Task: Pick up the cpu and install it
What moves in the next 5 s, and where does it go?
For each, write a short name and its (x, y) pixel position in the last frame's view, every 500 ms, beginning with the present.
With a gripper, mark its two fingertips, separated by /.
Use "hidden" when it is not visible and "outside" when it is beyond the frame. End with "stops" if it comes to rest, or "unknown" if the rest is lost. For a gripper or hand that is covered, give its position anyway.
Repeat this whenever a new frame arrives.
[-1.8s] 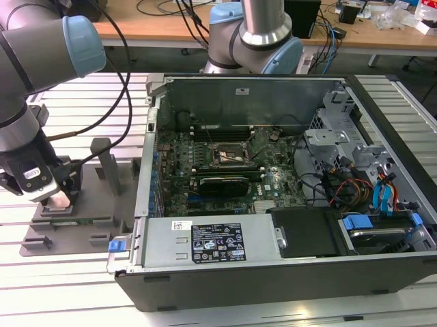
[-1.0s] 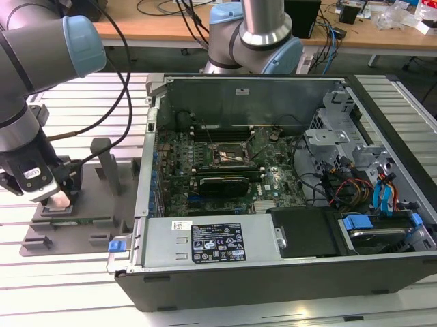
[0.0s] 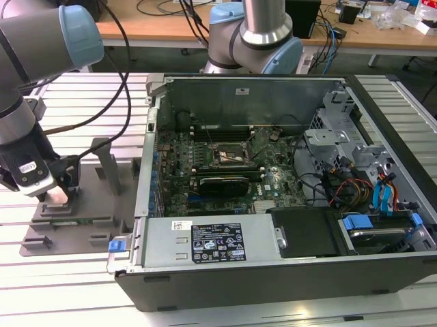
square silver CPU: (56, 196) (55, 195) (55, 194) (54, 193) (53, 192) (52, 190) (51, 189) (50, 188) (48, 186) (47, 184) (45, 182)
gripper: (79, 201)/(56, 203) (79, 200)/(55, 202) (78, 199)/(54, 201) (77, 198)/(54, 200) (77, 197)/(53, 200) (76, 196)/(53, 199) (75, 195)/(51, 197) (75, 193)/(50, 196) (73, 192)/(49, 194) (72, 190)/(48, 193) (71, 189)/(47, 191)

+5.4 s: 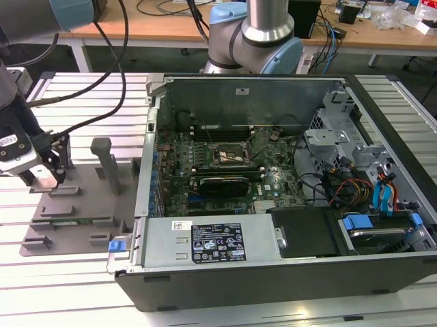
square silver CPU: (44, 180) (42, 178) (41, 176) (39, 174) (38, 172) (35, 169) (33, 166) (31, 164) (30, 161) (28, 159) (26, 156)
gripper: (70, 187)/(45, 189) (69, 185)/(44, 188) (68, 184)/(43, 186) (67, 181)/(41, 184) (65, 179)/(39, 182) (64, 177)/(38, 180) (63, 174)/(36, 177) (61, 172)/(34, 174) (60, 170)/(33, 173) (58, 168)/(31, 170) (57, 165)/(29, 168)

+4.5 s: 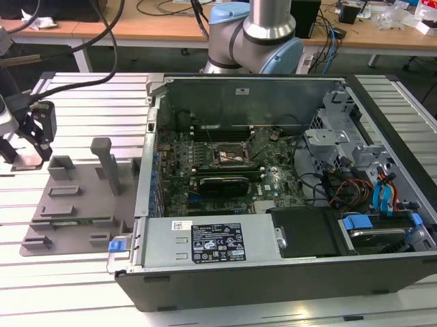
square silver CPU: (28, 159) (26, 156) (24, 154) (22, 152) (21, 150) (18, 146) (13, 138) (9, 131) (7, 125) (5, 116) (5, 112)
gripper: (58, 168)/(31, 170) (57, 165)/(29, 168) (56, 164)/(28, 166) (55, 162)/(26, 164) (53, 160)/(25, 162) (51, 157)/(22, 159) (47, 150)/(17, 153) (44, 145)/(14, 148) (43, 140)/(12, 143) (41, 133)/(10, 135) (40, 126)/(8, 128)

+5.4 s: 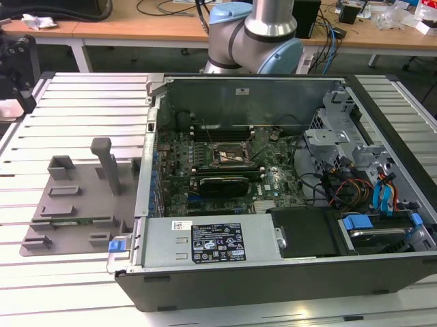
square silver CPU: (7, 110) (19, 111) (31, 111) (41, 111) (49, 111) (56, 112) (63, 112) (71, 112) (78, 112) (85, 111) (92, 111)
gripper: (41, 126)/(10, 128) (55, 125)/(23, 127) (64, 125)/(33, 127) (73, 125)/(42, 128) (79, 126)/(48, 128) (84, 126)/(53, 128) (91, 125)/(61, 128) (97, 125)/(67, 127) (104, 125)/(74, 127) (111, 125)/(81, 127) (117, 124)/(88, 126)

